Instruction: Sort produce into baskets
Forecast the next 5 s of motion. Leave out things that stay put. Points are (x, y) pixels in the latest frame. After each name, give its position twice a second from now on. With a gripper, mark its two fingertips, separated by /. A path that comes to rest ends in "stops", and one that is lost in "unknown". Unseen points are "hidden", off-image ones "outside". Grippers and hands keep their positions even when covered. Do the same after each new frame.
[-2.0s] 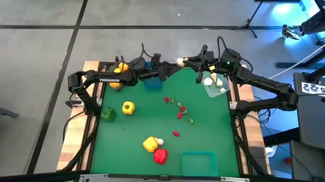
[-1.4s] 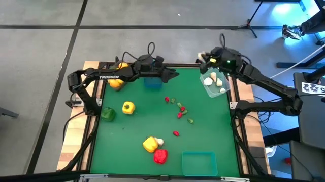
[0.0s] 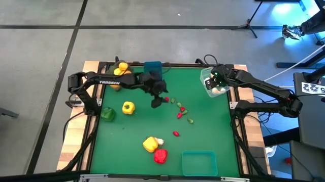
small red pepper: (167, 100) (167, 100) (167, 100) (167, 100) (167, 100) (168, 101) (168, 101) (168, 101) (168, 100) (170, 97) (175, 94)
robot's left gripper: (168, 93)/(168, 102) (168, 92)/(168, 101) (167, 94)/(168, 102) (166, 97)/(168, 104) (169, 94)/(170, 99) (169, 88)/(171, 93) (169, 96)/(170, 105) (167, 98)/(170, 106) (167, 100)/(169, 104) (170, 97)/(172, 100) (176, 94)/(176, 98)

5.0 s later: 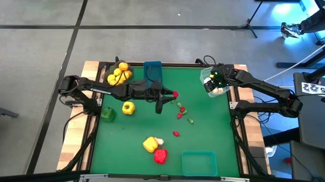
small red pepper: (175, 94) (180, 113) (188, 139) (193, 147) (192, 156) (197, 162) (202, 167) stops
robot's left gripper: (176, 94)/(176, 98) (180, 112)/(179, 117) (189, 138)/(188, 143) (194, 147)/(192, 152) (189, 154)/(187, 159) (190, 153)/(187, 161) (183, 128)/(182, 137) (177, 130)/(176, 138) (178, 131)/(176, 139) (177, 133)/(176, 136) (183, 132)/(182, 135)

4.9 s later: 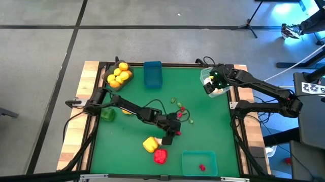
small red pepper: (178, 133) (193, 139) (203, 154) (201, 160) (198, 165) (194, 169) stops
robot's left gripper: (179, 133)/(179, 135) (196, 138)/(195, 141) (205, 153)/(204, 156) (203, 164)/(202, 166) (201, 162)/(198, 169) (197, 122)/(195, 129) (180, 97)/(180, 103) (177, 95)/(179, 100) (171, 96)/(174, 101) (172, 97)/(175, 102) (172, 99)/(175, 102)

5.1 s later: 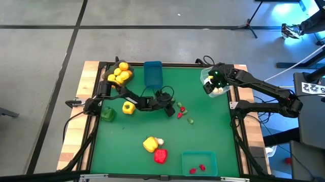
small green pepper: (173, 101) (174, 103) (178, 105) (186, 121) (198, 132) (199, 151) (191, 160) (191, 158) stops
robot's left gripper: (173, 100)/(174, 102) (176, 102)/(177, 104) (180, 100)/(181, 103) (185, 121)/(185, 124) (200, 132)/(200, 135) (201, 150)/(200, 154) (193, 159)/(192, 162) (194, 154)/(193, 159) (197, 136)/(198, 143) (185, 110)/(189, 115) (183, 112)/(187, 117)

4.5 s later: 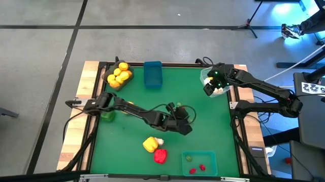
small red pepper: hidden hidden (179, 115) (179, 115) (179, 115) (180, 117) (184, 123) (194, 135) (201, 147) (201, 159) (198, 161)
robot's left gripper: (185, 110)/(189, 115) (183, 112)/(187, 117) (179, 113)/(183, 117) (180, 111)/(184, 115) (180, 112)/(184, 115) (179, 115)/(182, 117) (185, 118)/(187, 121) (198, 137)/(198, 141) (207, 147)/(206, 152) (204, 159)/(204, 163) (199, 162)/(199, 166)

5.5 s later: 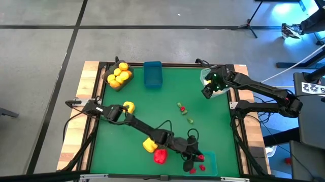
small red pepper: (201, 157) (197, 165) (195, 168) stops
robot's left gripper: (204, 157)/(203, 161) (205, 155)/(204, 162) (199, 134)/(200, 143) (186, 109)/(190, 115) (172, 100)/(176, 105) (169, 94)/(173, 99) (178, 95)/(181, 105) (177, 95)/(180, 104) (178, 98)/(180, 108) (181, 100)/(182, 110) (180, 102)/(181, 110)

